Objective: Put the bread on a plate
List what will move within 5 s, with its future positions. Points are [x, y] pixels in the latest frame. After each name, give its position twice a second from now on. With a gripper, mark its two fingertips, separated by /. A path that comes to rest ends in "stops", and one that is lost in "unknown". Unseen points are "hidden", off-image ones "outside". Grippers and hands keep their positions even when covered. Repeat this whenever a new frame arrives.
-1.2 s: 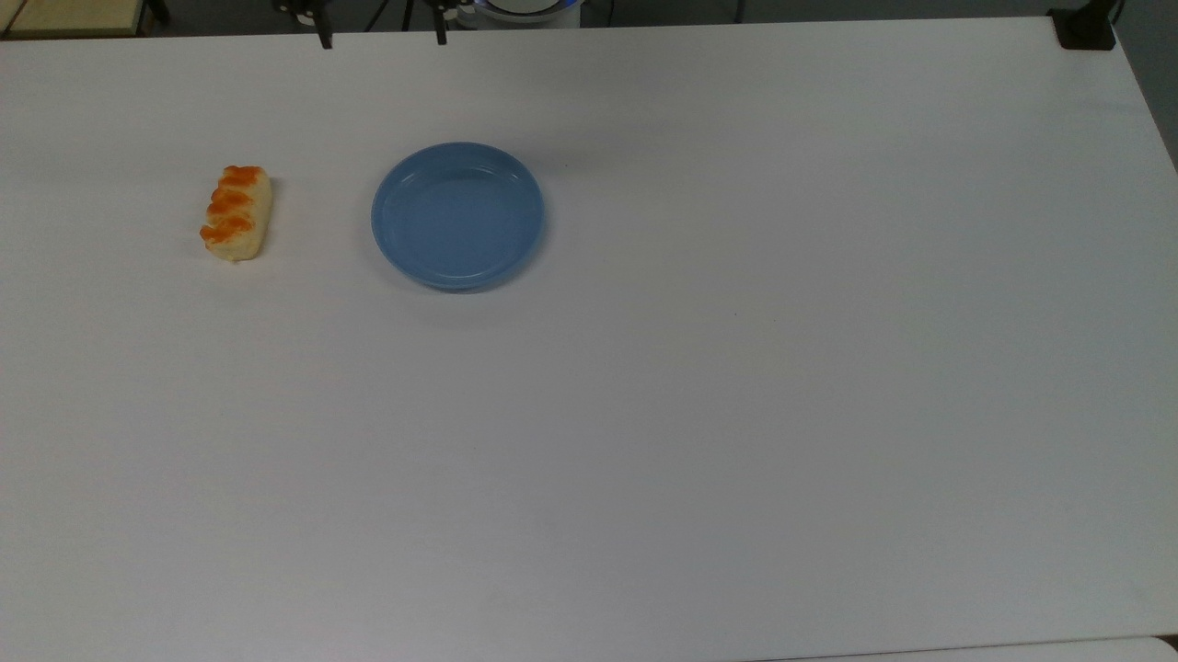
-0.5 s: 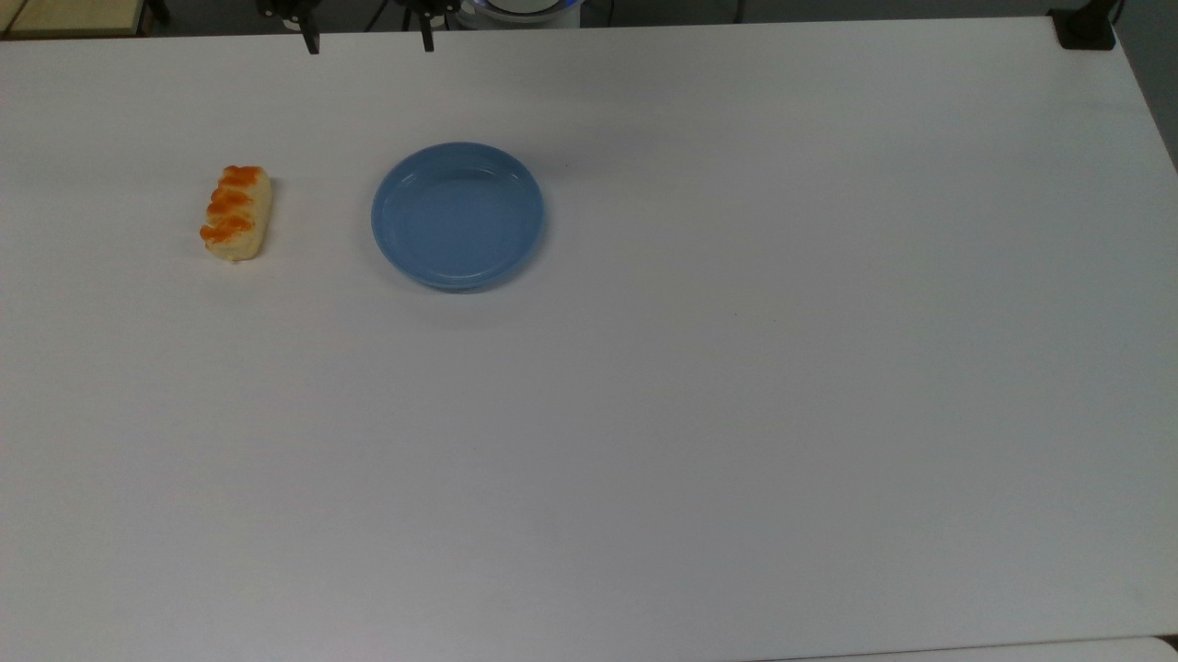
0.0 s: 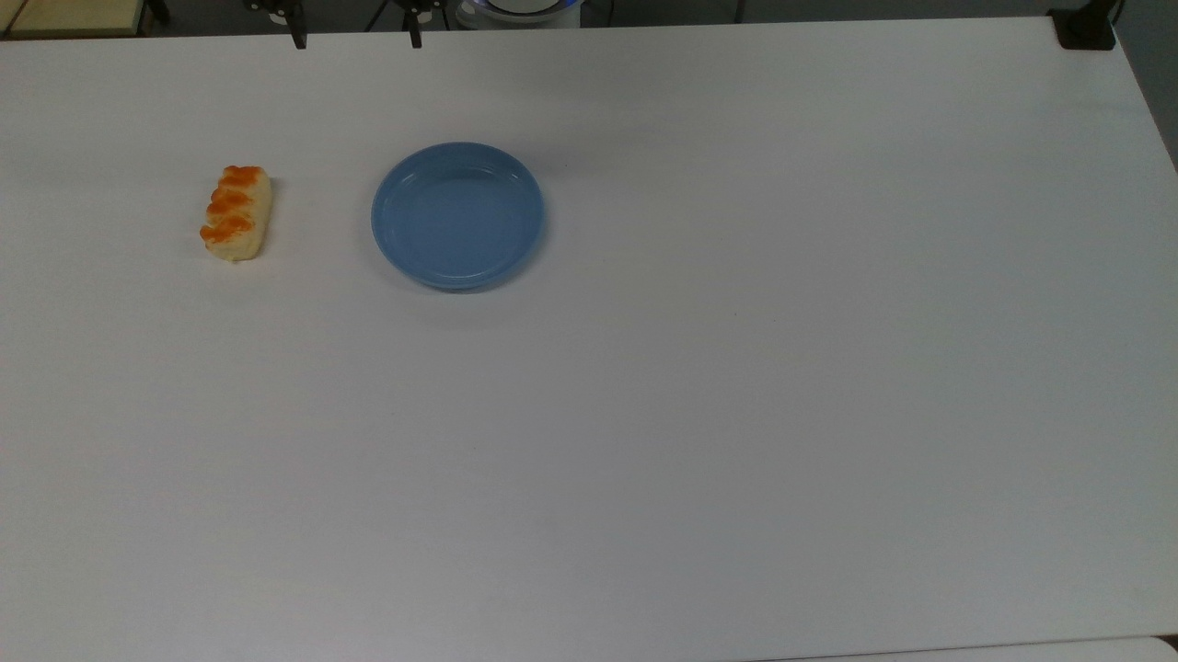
toasted bread loaf: [237, 213] [237, 213] [237, 213] [237, 213] [237, 213] [237, 213] [237, 213] [237, 213] [234, 213] [237, 218] [319, 231]
black two-finger gripper: [300, 48]/[418, 48] [300, 44]/[416, 44] [296, 42]/[412, 42] [298, 43]/[414, 43] [302, 77]/[416, 77] [269, 136]/[375, 138] [196, 159]/[292, 167] [171, 178]/[260, 186] [188, 200]/[257, 208] [211, 211]/[258, 218] [293, 224]/[342, 230]

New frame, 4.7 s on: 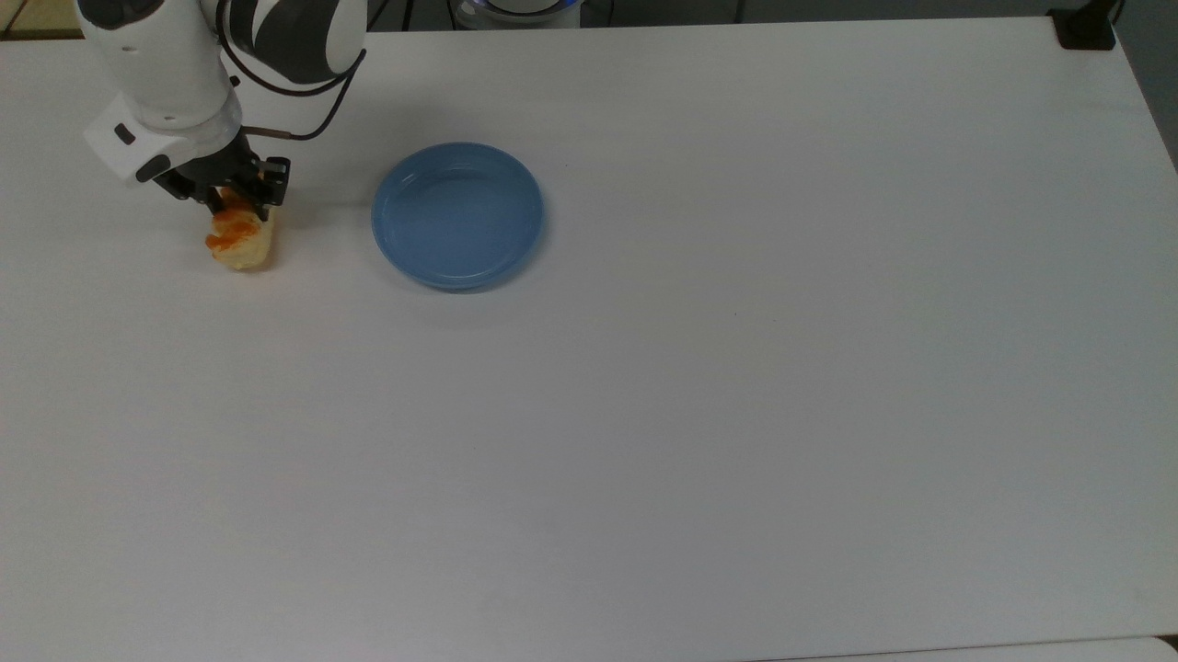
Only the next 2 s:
toasted bread loaf: [243, 222] [361, 235] [449, 224] [467, 215] [468, 215]
black two-finger gripper: [217, 213]/[265, 221] [334, 229]/[383, 235] [425, 220]/[473, 219] [440, 211]/[492, 208] [420, 205]/[500, 203]

